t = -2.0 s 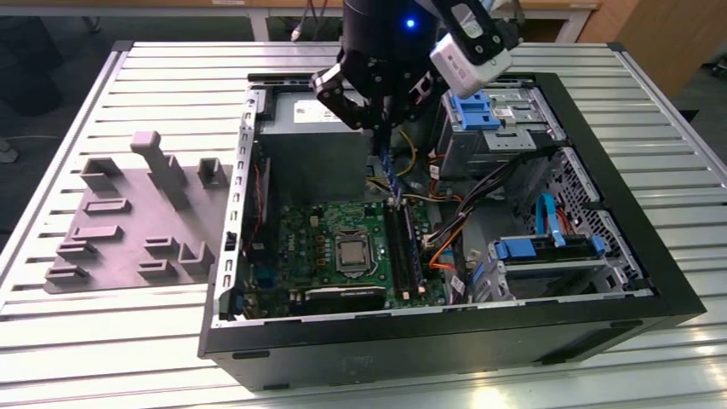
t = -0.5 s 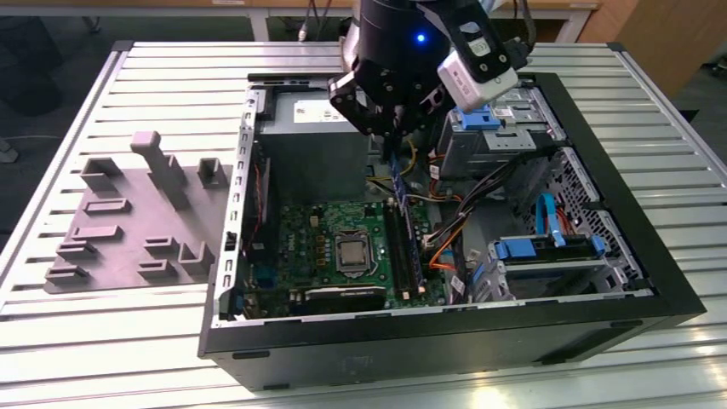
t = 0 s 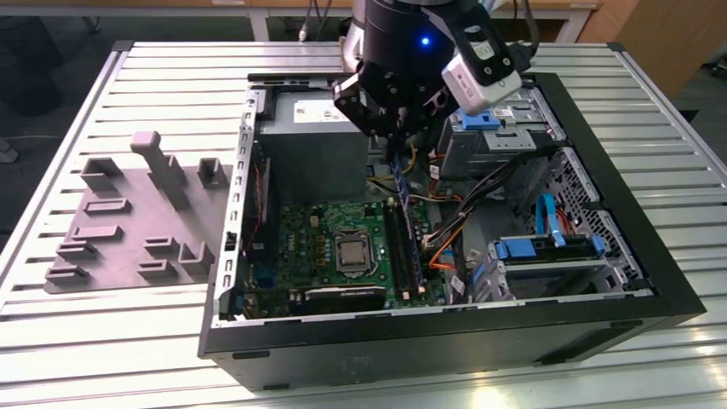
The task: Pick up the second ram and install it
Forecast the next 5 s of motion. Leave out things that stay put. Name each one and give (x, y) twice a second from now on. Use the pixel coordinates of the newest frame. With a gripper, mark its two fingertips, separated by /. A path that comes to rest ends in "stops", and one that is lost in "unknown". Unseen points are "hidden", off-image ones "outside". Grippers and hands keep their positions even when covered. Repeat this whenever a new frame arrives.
RAM stick: (399, 174) (400, 177) (402, 181) (403, 185) (402, 189) (402, 189) (402, 190) (401, 191) (401, 193) (400, 198) (400, 202)
gripper: (394, 160)/(390, 160) (396, 161)/(392, 161) (399, 166)/(395, 166) (399, 171)/(395, 171) (398, 174)/(395, 174) (398, 174)/(395, 174) (398, 174)/(395, 174) (398, 175)/(395, 175) (397, 179)/(394, 180) (396, 184)/(393, 184) (396, 189)/(392, 189)

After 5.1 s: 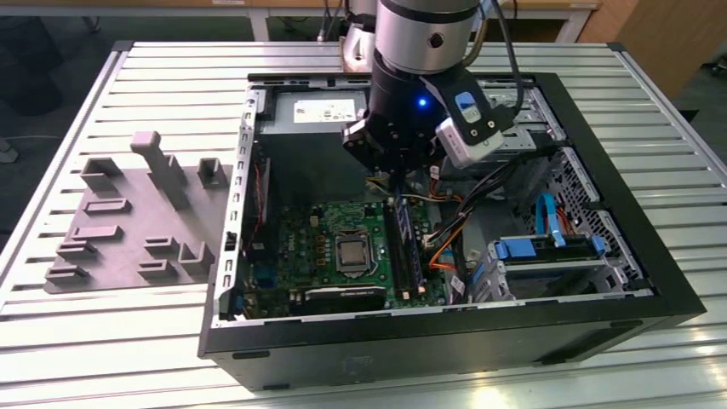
RAM stick: (400, 203) (400, 204) (400, 204) (400, 206) (400, 209) (400, 211) (400, 212) (399, 216) (399, 218) stops
gripper: (396, 189)/(392, 190) (395, 192)/(392, 192) (395, 192)/(392, 192) (397, 193)/(393, 193) (396, 196)/(393, 196) (396, 199)/(392, 199) (395, 201)/(392, 201) (395, 203)/(392, 203) (395, 206)/(392, 206) stops

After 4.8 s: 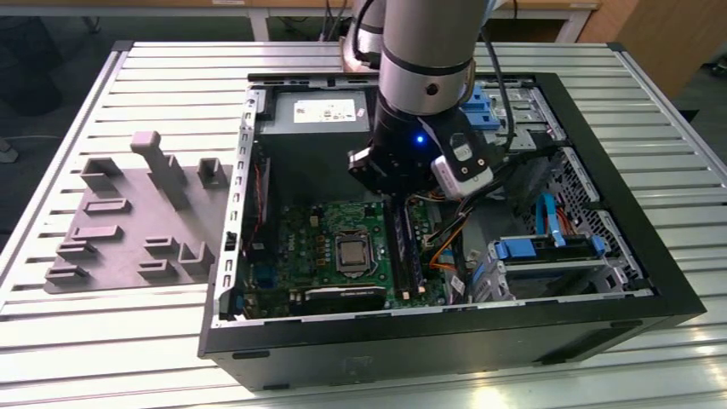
RAM stick: (400, 220) (401, 223) (400, 224) (400, 225) (400, 227) (400, 229) (400, 231) (401, 233) (401, 235) stops
gripper: (396, 209)/(393, 209) (397, 212)/(394, 212) (396, 213)/(393, 214) (396, 214)/(393, 214) (396, 216)/(393, 216) (395, 220)/(393, 220) (396, 224)/(393, 224) (396, 225)/(393, 225) (396, 227)/(393, 227) (396, 230)/(393, 230) (396, 234)/(393, 234)

